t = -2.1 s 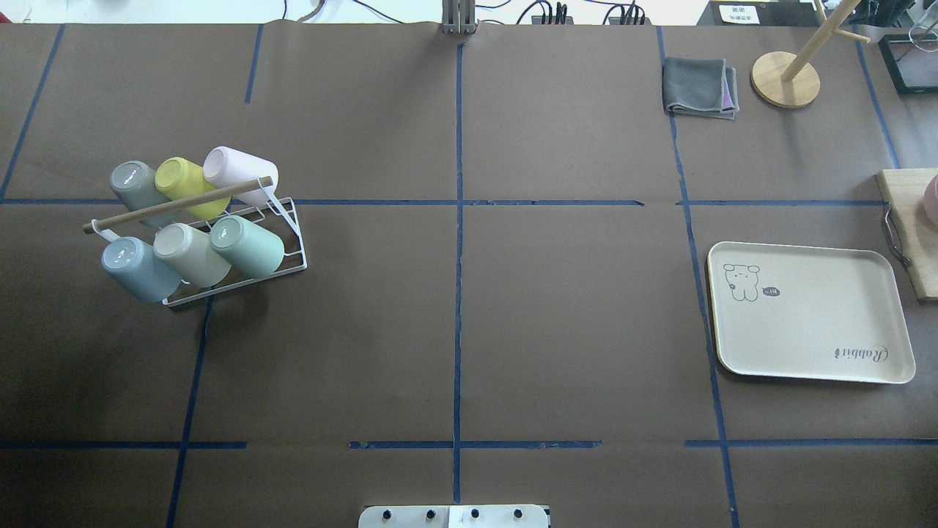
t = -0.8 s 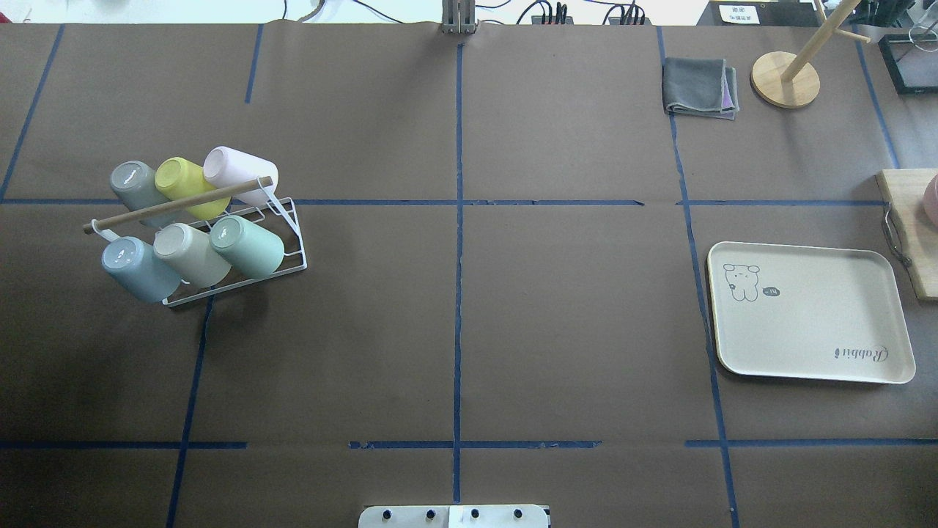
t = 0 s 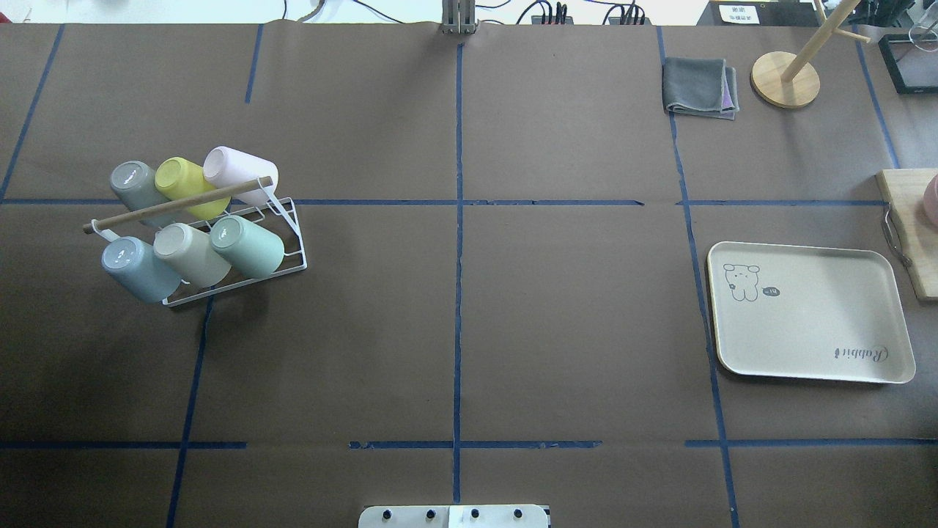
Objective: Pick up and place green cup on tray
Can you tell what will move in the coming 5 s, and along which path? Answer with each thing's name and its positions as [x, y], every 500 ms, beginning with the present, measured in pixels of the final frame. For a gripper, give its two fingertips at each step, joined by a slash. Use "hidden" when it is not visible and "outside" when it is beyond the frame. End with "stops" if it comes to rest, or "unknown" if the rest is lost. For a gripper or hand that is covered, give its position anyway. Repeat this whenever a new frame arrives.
cream rectangular tray: [811, 312] [811, 312] [811, 312] [811, 312] [811, 312] [811, 312] [809, 312] [807, 312] [796, 301] [772, 274] [687, 251]
robot's right gripper: outside outside [904, 282]/outside [878, 306]/[931, 311] [883, 316]/[931, 321] [883, 320]/[918, 324] [881, 322]/[914, 325] [893, 325]/[898, 326] [887, 317]/[890, 317] [869, 280]/[871, 281] [778, 236]/[781, 237]

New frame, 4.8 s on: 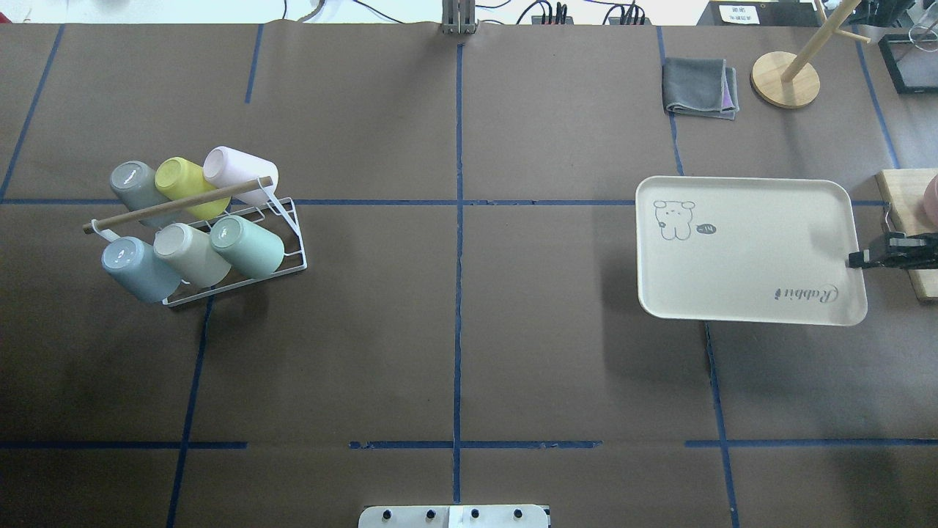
cream rectangular tray: [750, 251] [594, 251] [481, 283] [453, 306] [448, 313] stops
robot's left gripper: outside outside outside outside outside outside outside outside outside/[33, 226] [79, 171]/[77, 250] [168, 213]/[125, 273]
robot's right gripper: [828, 247]/[830, 248] [687, 240]/[690, 241] [571, 293]/[574, 294] [545, 313]/[548, 313] [534, 312]/[556, 314] [540, 284]/[593, 292] [595, 245]/[654, 250] [663, 219]/[723, 216] [739, 203]/[799, 196] [794, 196]/[852, 188] [799, 195]/[858, 188]

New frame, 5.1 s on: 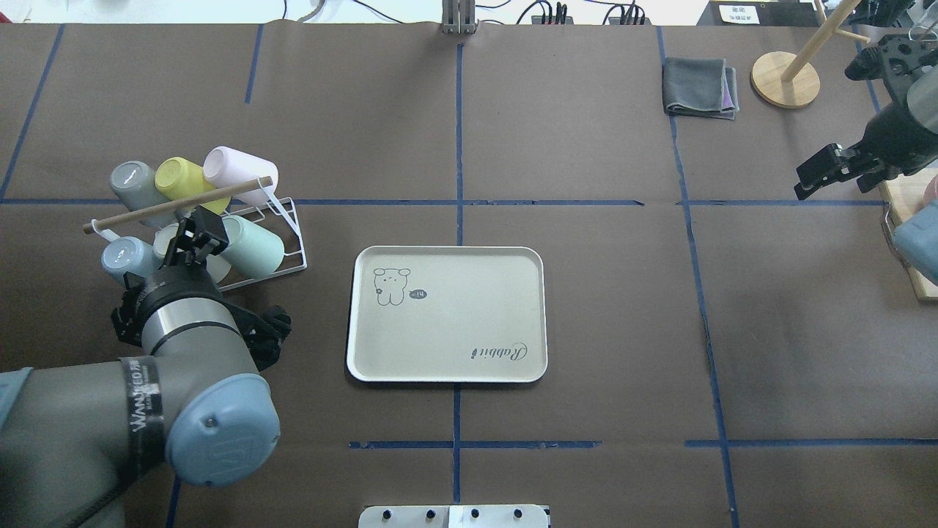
robot's left gripper: [181, 216]/[135, 273] [252, 237]/[198, 281] [274, 243]/[219, 281] [282, 242]/[228, 278] [285, 235]/[234, 270] [280, 232]/[232, 266] [277, 232]/[231, 263] [273, 231]/[230, 261] stops

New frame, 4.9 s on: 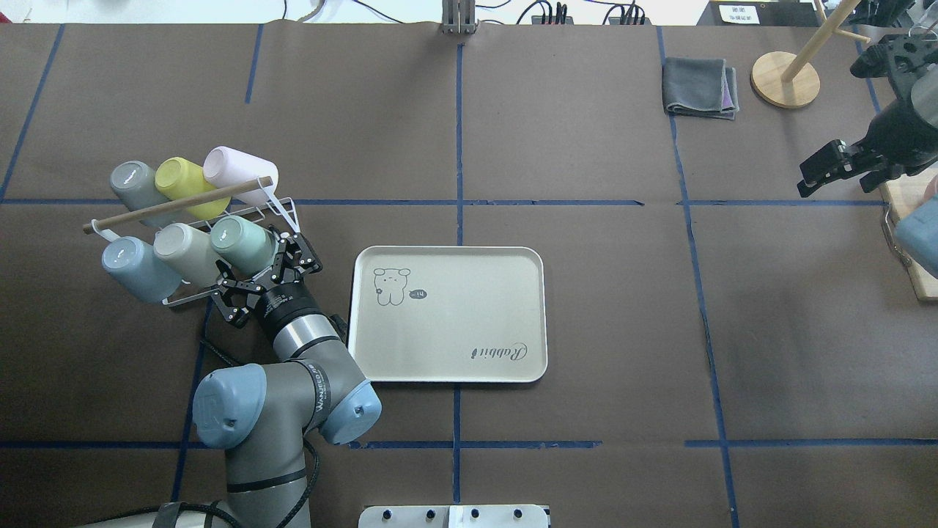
green cup: [248, 245] [248, 245] [245, 245] [238, 237] [233, 231] [225, 226] [216, 222] [210, 215] [185, 183] [235, 183] [302, 190]
robot's left gripper: [270, 230]/[224, 262] [271, 229]/[222, 263] [271, 229]/[223, 262] [260, 223]/[225, 248] [256, 218]/[220, 243] [248, 213]/[212, 238] [242, 209]/[205, 234] [237, 201]/[200, 227] [220, 170]/[185, 203] [221, 160]/[206, 206] [291, 176]/[311, 225]

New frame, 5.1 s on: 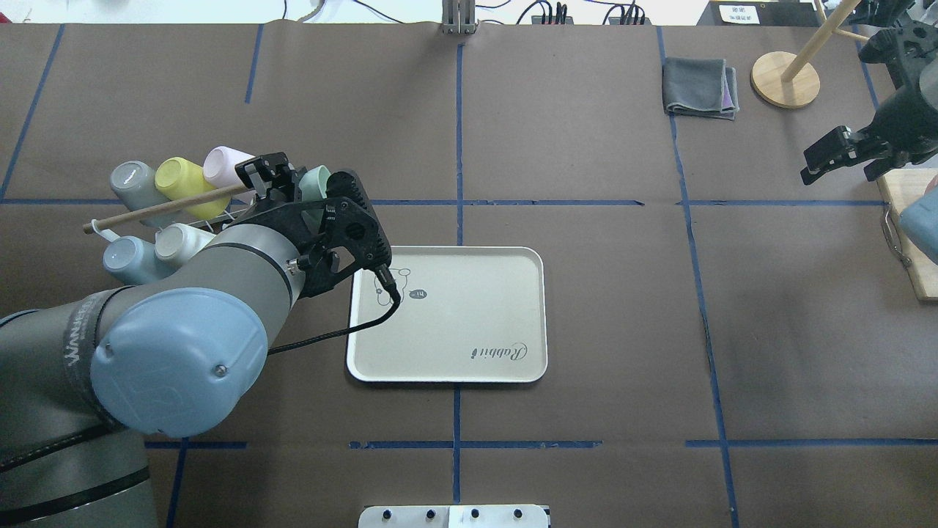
green cup: [312, 191] [391, 200] [421, 215] [425, 249] [442, 279] [443, 276] [442, 274] [445, 275] [447, 277] [451, 276] [456, 274]
robot's left gripper: [303, 177]/[326, 224] [383, 189]/[418, 225] [415, 204]/[448, 231] [412, 240]/[442, 264] [434, 270]/[464, 294] [434, 263]/[465, 287] [430, 263]/[461, 286] [433, 265]/[463, 287] [436, 263]/[469, 288] [429, 261]/[473, 294] [440, 254]/[486, 288]
robot's right gripper: [806, 180]/[865, 176] [821, 168]/[881, 165] [873, 154]/[930, 150] [935, 155]/outside outside stops

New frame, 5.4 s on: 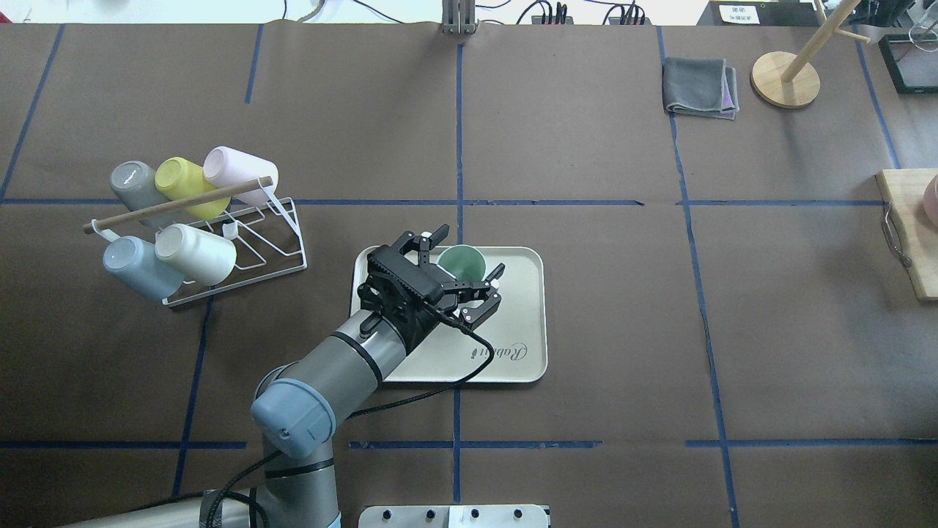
robot's left gripper: [450, 231]/[500, 267] [426, 197]/[477, 233] [382, 176]/[437, 213] [315, 144]/[376, 183] [197, 123]/[255, 154] [43, 127]/[107, 159] outside outside outside outside outside

